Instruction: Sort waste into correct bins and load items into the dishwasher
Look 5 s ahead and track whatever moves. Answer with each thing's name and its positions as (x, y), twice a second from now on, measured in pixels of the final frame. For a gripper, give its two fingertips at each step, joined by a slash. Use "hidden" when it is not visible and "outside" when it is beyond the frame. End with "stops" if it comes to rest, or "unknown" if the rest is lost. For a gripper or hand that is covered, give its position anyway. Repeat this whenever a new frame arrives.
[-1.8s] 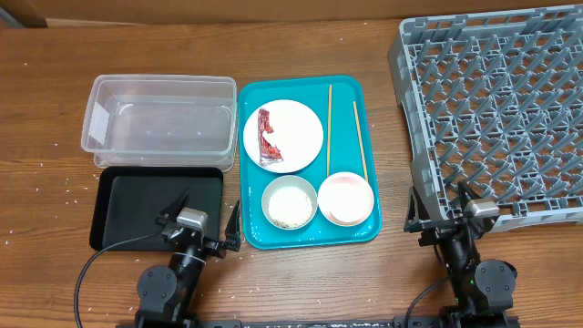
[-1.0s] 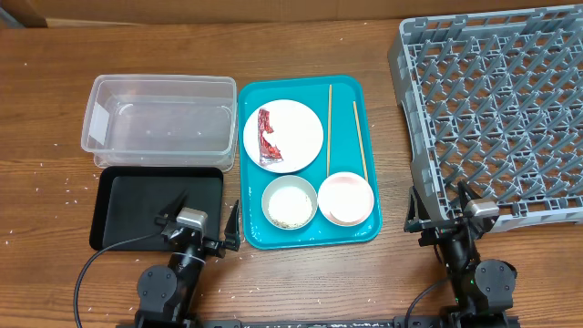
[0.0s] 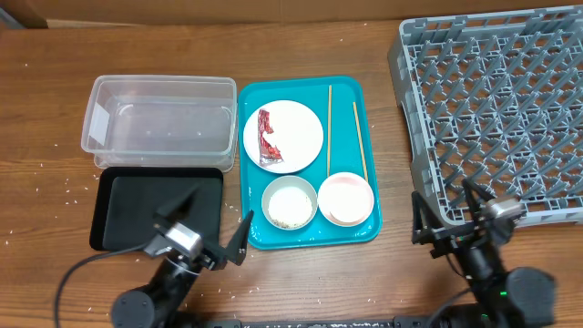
white cup: (346, 197) (346, 197) (346, 197) (346, 197) (346, 197) (330, 143) (319, 111) (315, 111) (341, 120) (406, 143) (472, 165)
robot's left gripper: (202, 181)/(250, 210) (204, 145)/(252, 162) (262, 172)/(300, 174) (317, 186)/(345, 192) (328, 192)/(336, 193) (326, 169)/(326, 169) (293, 105)/(293, 105) (305, 111)/(305, 111) (307, 116)/(305, 108) (295, 126)/(309, 114) (286, 133)/(307, 120)
robot's right gripper: (414, 191)/(462, 178) (414, 142)/(464, 140) (393, 146)/(436, 149) (406, 126)/(453, 134) (406, 124)/(453, 132) (406, 122)/(453, 131) (368, 128)/(400, 113) (321, 133)/(335, 112) (363, 112)/(376, 106) (497, 144)/(521, 166) (482, 156)/(511, 183)

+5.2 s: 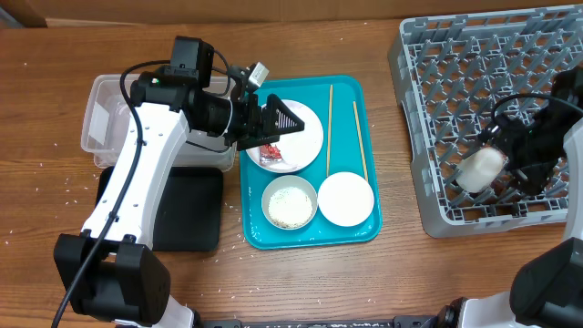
large crumpled white napkin: (293, 133) (293, 133) hidden (271, 118) (187, 128) (210, 127) stops
small crumpled white napkin: (278, 136) hidden hidden (282, 136) (282, 134) (282, 134) hidden hidden hidden (155, 125) hidden
red wrapper: (268, 137) (268, 137) (268, 136) (268, 135) (268, 135) (268, 135) (268, 135) (268, 135) (268, 135) (268, 135) (240, 132)
robot's left gripper: (281, 136)/(304, 124) (264, 120)/(305, 123) (287, 131)/(311, 137) (274, 102)/(274, 102) (176, 115)/(190, 111) (238, 105)/(276, 105) (294, 141)/(296, 142) (257, 104)/(257, 104) (193, 117)/(228, 111) (257, 128)/(289, 130) (275, 143)/(275, 143)
robot's right gripper: (475, 148)/(511, 183) (449, 101)/(484, 129) (407, 114)/(443, 133) stops

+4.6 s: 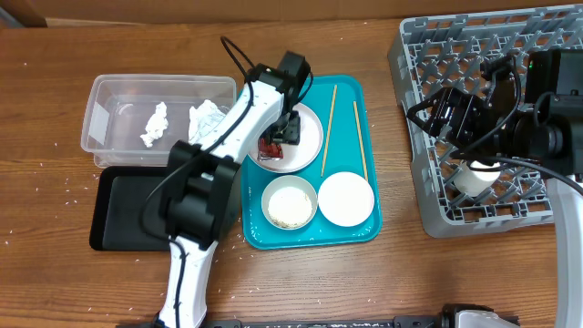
red wrapper: (268, 135) (233, 132) (199, 129) (186, 128) stops
grey bowl: (290, 202) (290, 202) (290, 202) (290, 202) (290, 202) (290, 202) (274, 199) (270, 194) (271, 179) (202, 180) (180, 179)
white rice: (290, 207) (290, 207) (290, 207) (290, 207) (290, 207) (290, 207) (274, 204) (270, 198) (271, 184) (195, 187) (167, 200)
robot's left gripper: (257, 137)/(286, 139) (270, 132)/(271, 132) (174, 123)/(215, 111) (220, 115)/(258, 112) (286, 167)/(307, 164) (302, 194)/(317, 188) (301, 194)/(301, 194) (294, 199)/(294, 199) (297, 182)/(297, 182) (214, 167)/(214, 167) (169, 170)/(169, 170)
robot's right gripper: (408, 114)/(445, 134) (408, 114)/(446, 134) (408, 114)/(446, 134) (421, 114)/(463, 135) (424, 116)/(467, 136) (424, 116)/(467, 136) (424, 118)/(467, 139) stops

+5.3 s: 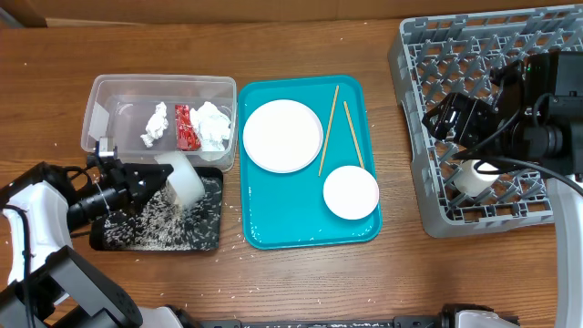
grey bowl: (181, 177) (180, 170) (179, 170) (209, 179) (256, 193) (279, 203) stops
robot's left gripper: (170, 166)/(170, 166) (168, 162)/(168, 161) (167, 164)/(167, 164) (193, 176)/(193, 176) (274, 194)/(275, 194) (289, 206)/(310, 207) (237, 151)/(288, 149) (221, 136)/(279, 138) (168, 103)/(234, 116) (166, 161)/(222, 175) (183, 188)/(233, 201)

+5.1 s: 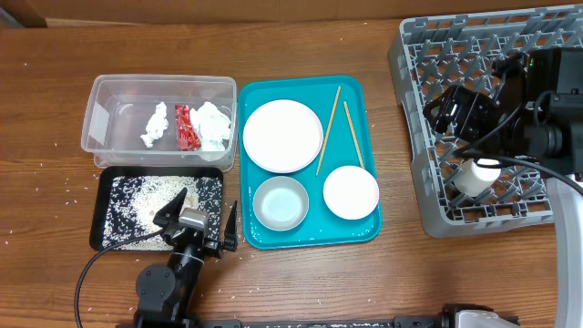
wooden chopstick: (356, 143) (356, 143) (356, 143) (356, 143) (356, 143) (351, 144) (376, 109) (430, 103) hidden hidden hidden
small pink dish: (351, 192) (351, 192) (351, 192) (351, 192) (351, 192) (335, 198) stops
robot's right gripper: (424, 111)/(468, 131) (424, 111)/(468, 131) (417, 98)/(458, 117) (343, 132)/(373, 135) (340, 138)/(358, 136) (353, 148)/(353, 148) (364, 117)/(364, 117) (446, 88)/(446, 88) (411, 105)/(431, 102) (323, 100)/(341, 100) (328, 123)/(337, 123)

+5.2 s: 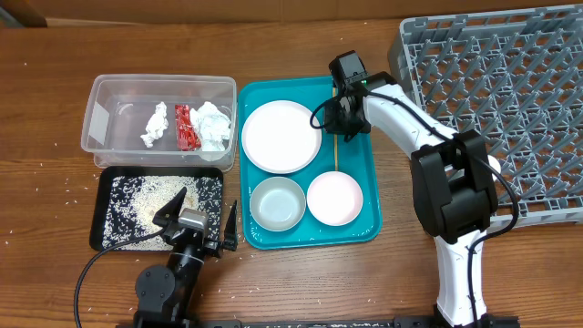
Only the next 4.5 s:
wooden chopstick: (335, 129) (371, 101) (424, 109) hidden hidden hidden hidden hidden hidden hidden
small pink dish: (334, 199) (334, 200) (334, 200) (334, 200) (334, 200) (334, 200) (332, 204) (332, 204) (358, 151) (432, 83)
robot's right gripper: (338, 128)/(339, 128) (365, 97)/(365, 97) (436, 92)/(436, 92) (405, 106)/(421, 106) (359, 142)/(387, 139) (346, 198)/(372, 195) (359, 204)/(360, 204) (356, 199)/(364, 199) (382, 192)/(382, 192) (468, 85)/(469, 85)

